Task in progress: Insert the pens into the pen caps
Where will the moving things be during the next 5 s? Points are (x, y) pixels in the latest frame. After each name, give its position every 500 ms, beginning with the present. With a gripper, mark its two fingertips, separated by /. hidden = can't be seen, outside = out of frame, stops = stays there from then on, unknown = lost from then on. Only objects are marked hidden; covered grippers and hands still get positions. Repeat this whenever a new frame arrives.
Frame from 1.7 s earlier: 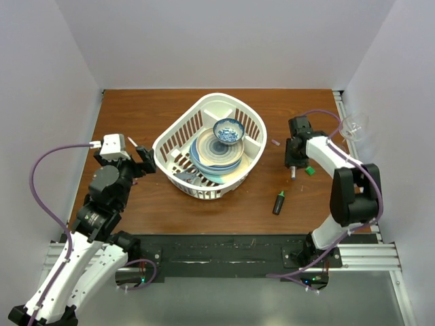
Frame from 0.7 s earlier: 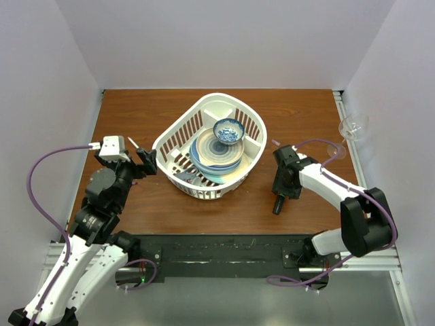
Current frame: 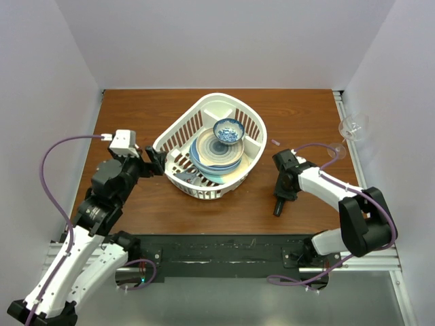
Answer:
black highlighter with green tip: (279, 205) (282, 194) (267, 167) (244, 149) (235, 143) (224, 138) (199, 135) (183, 139) (181, 139) (179, 139) (177, 139)
robot's left gripper: (142, 150)/(165, 151) (167, 145)/(185, 151) (198, 145)/(211, 152) (226, 147)/(237, 154) (237, 151)/(239, 152) (227, 149)/(228, 150) (191, 141)/(194, 142) (184, 147)/(186, 148) (181, 147)/(183, 148) stops
robot's right gripper: (279, 196)/(285, 198) (281, 185)/(287, 187) (267, 142)/(273, 144) (239, 135)/(245, 136) (233, 133)/(239, 134) (242, 131)/(255, 134) (296, 141)/(309, 146) (299, 161)/(312, 157) (300, 170)/(309, 165) (305, 169)/(312, 164) (305, 173)/(311, 168)

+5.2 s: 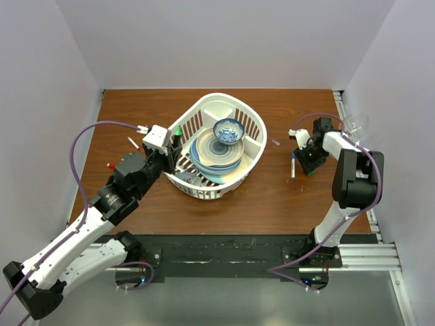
black highlighter with green tip: (177, 139) (177, 138) (187, 143) (205, 149) (206, 149) (206, 149) (207, 150) (208, 153) (205, 145) (203, 157) (206, 179)
green highlighter cap: (310, 172) (309, 166) hidden hidden hidden hidden (209, 143) hidden (207, 133) (206, 145) (212, 169)
robot's left gripper: (178, 145)/(181, 146) (178, 145)/(181, 146) (191, 152)/(193, 153) (208, 160)/(209, 161) (208, 159)/(210, 160) (208, 157)/(210, 158) (209, 159)/(211, 159) (210, 161)/(212, 162) (209, 154)/(210, 155) (207, 167)/(208, 169) (209, 188)/(210, 190)
robot's right gripper: (306, 173)/(311, 170) (307, 164)/(311, 163) (268, 117)/(274, 116) (225, 120)/(230, 119) (213, 124)/(219, 124) (211, 124)/(217, 125) (209, 131)/(214, 131) (208, 141)/(213, 141) (202, 151)/(213, 150) (205, 162)/(219, 151) (210, 173)/(217, 156)

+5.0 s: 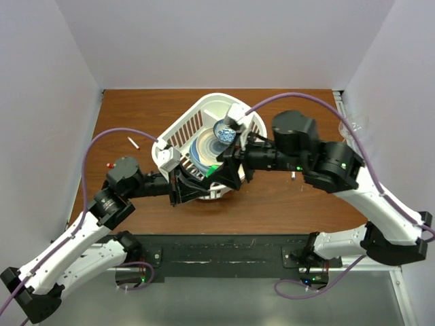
black highlighter with green tip: (207, 181) (207, 187) (209, 187) (212, 193) (213, 200) (210, 199) (205, 193) (201, 189) (199, 182) (198, 178) (195, 174)
green highlighter cap: (213, 171) (213, 178) (215, 179) (218, 185) (219, 193) (217, 192) (211, 186) (205, 182) (201, 174) (198, 168) (195, 165)
robot's left gripper: (210, 188)/(210, 191) (211, 195)/(211, 197) (213, 196)/(213, 198) (214, 199)/(214, 202) (213, 207)/(213, 209) (211, 205)/(211, 207) (209, 204)/(208, 206) (207, 202)/(207, 204) (208, 191)/(208, 194) (207, 180)/(207, 183) (206, 178)/(206, 181)
robot's right gripper: (209, 175)/(216, 158) (209, 182)/(215, 167) (213, 183)/(218, 171) (217, 189)/(217, 187) (219, 201)/(220, 199) (214, 200)/(215, 198) (203, 198)/(204, 195) (199, 194)/(200, 192) (192, 188)/(196, 182) (192, 189)/(202, 175) (191, 176)/(205, 158)

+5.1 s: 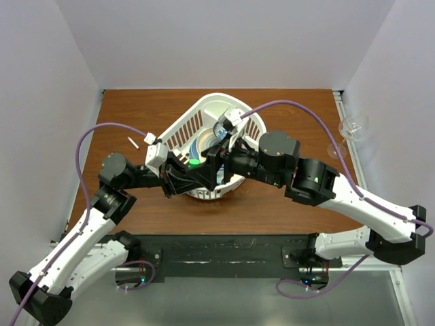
black highlighter with green tip: (194, 173) (192, 178) (195, 181) (199, 180) (200, 177) (200, 171) (199, 165) (198, 165) (195, 164) (185, 161) (184, 163)
green highlighter cap: (194, 164) (194, 172) (198, 176) (202, 175) (204, 171) (204, 165) (203, 157) (201, 157) (194, 154) (183, 152) (182, 153)
robot's left gripper: (206, 179)/(206, 182) (207, 181)/(207, 185) (209, 188)/(208, 192) (212, 186)/(211, 189) (213, 185)/(212, 187) (213, 181)/(212, 184) (211, 177)/(210, 179) (209, 179)/(208, 182) (203, 165)/(203, 168) (197, 166)/(197, 169) (197, 171)/(196, 174)
robot's right gripper: (186, 170)/(200, 153) (185, 163)/(186, 162) (191, 175)/(192, 172) (194, 172)/(196, 170) (196, 171)/(197, 169) (196, 169)/(198, 167) (193, 167)/(195, 165) (192, 170)/(194, 167) (188, 175)/(200, 163) (191, 170)/(202, 156) (181, 167)/(184, 163)

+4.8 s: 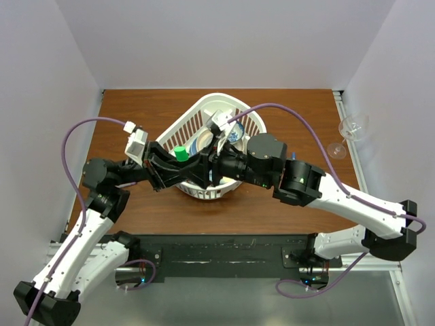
black highlighter with green tip: (184, 163) (185, 162) (208, 149) (271, 137) (281, 160) (282, 165) stops
green highlighter cap: (181, 153) (183, 153) (206, 136) hidden hidden hidden hidden (282, 156) stops
robot's left gripper: (197, 170)/(197, 173) (198, 173)/(197, 176) (195, 155)/(197, 180) (154, 136)/(177, 147) (129, 151)/(156, 152) (119, 152)/(147, 150) (112, 156)/(140, 151) (105, 149)/(129, 137) (105, 130)/(121, 117) (121, 134)/(132, 127) (125, 141)/(133, 135)
robot's right gripper: (179, 171)/(186, 161) (175, 164)/(178, 160) (198, 141)/(201, 139) (282, 122)/(285, 122) (279, 157)/(282, 157) (281, 161)/(284, 161) (279, 160)/(286, 161) (276, 142)/(289, 144) (273, 130)/(286, 132) (270, 129)/(282, 130) (266, 130)/(277, 131)

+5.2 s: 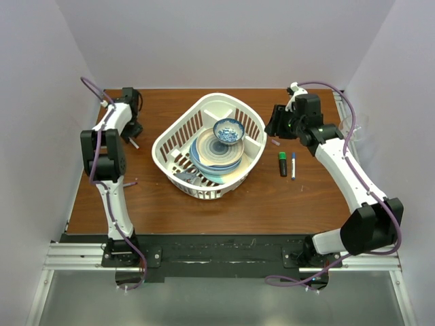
white pen with red tip: (133, 143) (138, 139) (146, 131) (154, 123) (176, 129) (181, 132) (187, 132) (202, 130) (214, 128) (219, 128) (218, 128)
robot's left gripper: (126, 142)/(133, 137) (127, 143)/(131, 140) (129, 146)/(129, 146) (135, 118)/(135, 118) (181, 127)/(181, 127) (180, 126)/(180, 126) (177, 129)/(182, 128) (137, 134)/(147, 124) (114, 165)/(118, 159) (111, 170)/(115, 163) (108, 171)/(113, 164)
robot's right gripper: (266, 130)/(277, 130) (265, 130)/(275, 131) (253, 126)/(265, 126) (212, 134)/(224, 131) (184, 142)/(191, 139) (180, 142)/(184, 140) (181, 141)/(181, 141) (201, 138)/(201, 138) (214, 138)/(214, 138) stops

